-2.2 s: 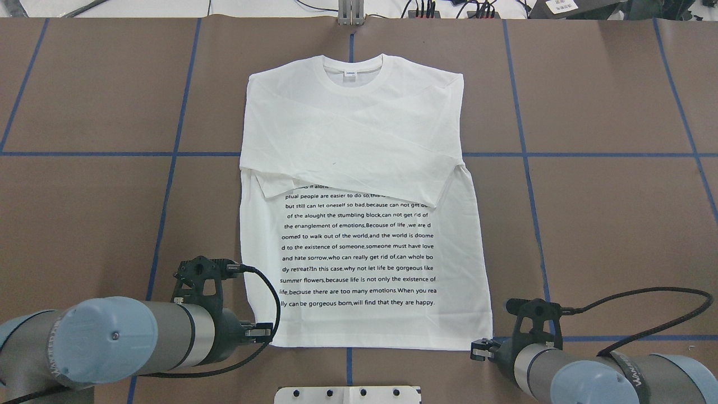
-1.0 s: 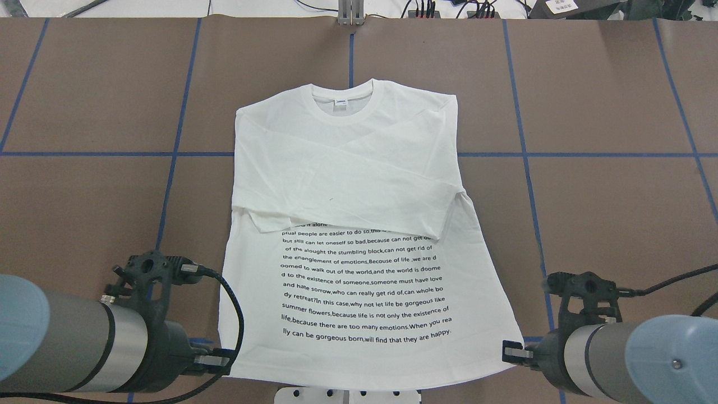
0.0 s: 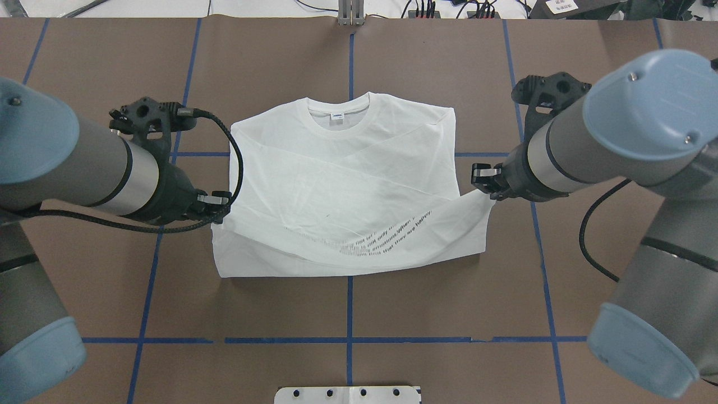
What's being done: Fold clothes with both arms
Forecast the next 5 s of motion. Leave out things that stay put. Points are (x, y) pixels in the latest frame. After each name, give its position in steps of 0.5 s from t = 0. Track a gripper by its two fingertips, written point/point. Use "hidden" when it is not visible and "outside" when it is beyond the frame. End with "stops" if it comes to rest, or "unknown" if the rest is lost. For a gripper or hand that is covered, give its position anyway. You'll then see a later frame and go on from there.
white printed T-shirt: (350, 189) (347, 180) (346, 176) stops
robot's left gripper: (222, 231)/(223, 231) (221, 164)/(222, 164) (229, 136)/(230, 136) (239, 129)/(240, 129) (238, 130)/(239, 130) (237, 131)/(237, 131) (236, 129)/(236, 129) (230, 122)/(231, 122) (222, 119)/(237, 122) (201, 145)/(240, 152) (205, 206)/(243, 213)
robot's right gripper: (493, 197)/(495, 197) (471, 145)/(473, 146) (458, 130)/(459, 131) (451, 122)/(453, 122) (457, 127)/(459, 127) (455, 135)/(457, 135) (454, 135)/(456, 135) (458, 133)/(461, 133) (453, 128)/(472, 130) (456, 125)/(499, 127) (456, 125)/(499, 126)

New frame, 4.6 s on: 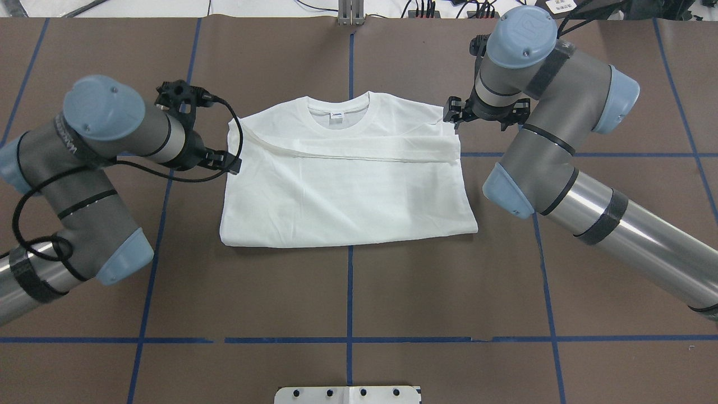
white printed T-shirt: (347, 173) (347, 173) (347, 173) (339, 172) (320, 167) (290, 155) (273, 143) stops
robot's left gripper: (199, 152)/(239, 159) (207, 211)/(245, 217) (227, 234)/(253, 236) (241, 238)/(241, 238) (204, 201)/(204, 201) (164, 124)/(165, 124) (164, 69)/(169, 71) (150, 62)/(182, 73) (140, 70)/(176, 82) (140, 73)/(176, 85) (146, 77)/(181, 86)
robot's right gripper: (457, 126)/(499, 127) (456, 125)/(499, 126) (456, 125)/(499, 126) (455, 125)/(498, 126) (452, 124)/(494, 126) (447, 122)/(490, 124) (441, 121)/(484, 124) (402, 131)/(442, 142) (368, 152)/(403, 170) (353, 163)/(381, 184) (359, 168)/(386, 188)

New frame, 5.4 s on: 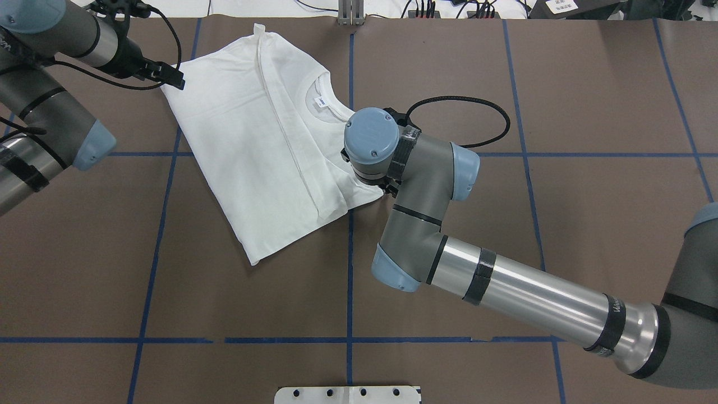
robot's right gripper: (360, 169)/(387, 189) (360, 176)/(382, 193) (364, 181)/(379, 192) (371, 187)/(378, 191) (371, 188)/(378, 192) (365, 182)/(389, 198) (366, 183)/(393, 201) (362, 186)/(388, 204) (362, 189)/(385, 204) (372, 194)/(373, 194) (379, 194)/(379, 195)

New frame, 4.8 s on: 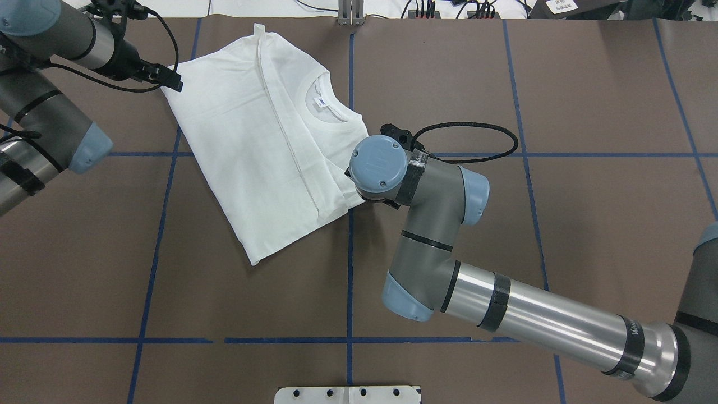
white printed T-shirt: (269, 140) (294, 166) (303, 177) (311, 186) (315, 192) stops
robot's left gripper: (145, 78)/(181, 88) (146, 78)/(181, 87) (145, 79)/(181, 88) (146, 78)/(181, 88) (147, 82)/(182, 92) (136, 84)/(169, 97) (123, 81)/(156, 95) (121, 80)/(153, 94) stops
robot's right gripper: (374, 191)/(374, 192) (392, 228)/(393, 228) (396, 268)/(396, 269) (396, 264)/(413, 271) (375, 199)/(419, 212) (338, 155)/(378, 166) (323, 129)/(360, 140) (318, 116)/(353, 126) (320, 115)/(355, 123) (321, 117)/(357, 122) (332, 121)/(366, 118)

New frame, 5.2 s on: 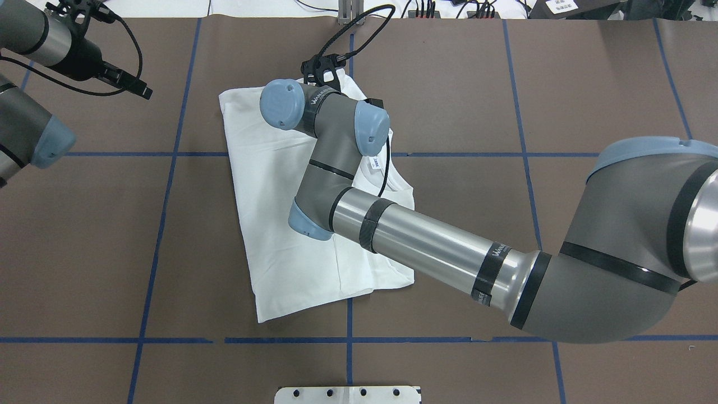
robot's right gripper: (344, 117)/(378, 110) (377, 99)/(410, 85) (348, 102)/(385, 96) (319, 132)/(356, 131) (320, 159)/(342, 158) (333, 171)/(347, 170) (341, 171)/(341, 171) (348, 167)/(348, 167) (376, 163)/(377, 163) (381, 166)/(397, 164) (363, 165)/(401, 161)

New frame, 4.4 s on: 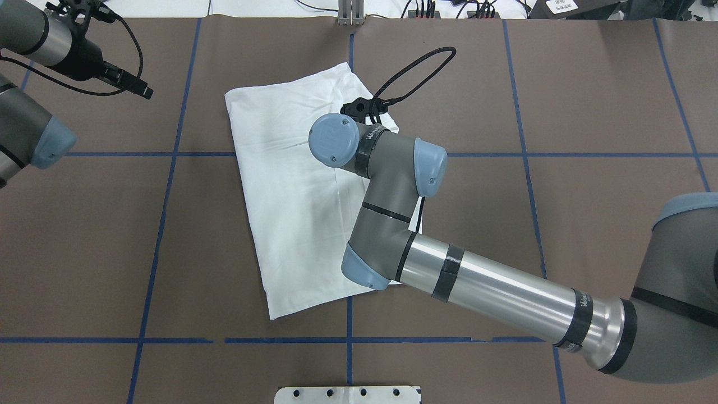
robot's right gripper: (384, 166)/(393, 164) (365, 166)/(401, 161) (357, 179)/(397, 174) (353, 209)/(394, 204) (361, 224)/(400, 219) (380, 233)/(419, 226) (381, 234)/(421, 226) (356, 226)/(397, 221) (353, 226)/(392, 223) (369, 232)/(408, 227) (405, 243)/(444, 233)

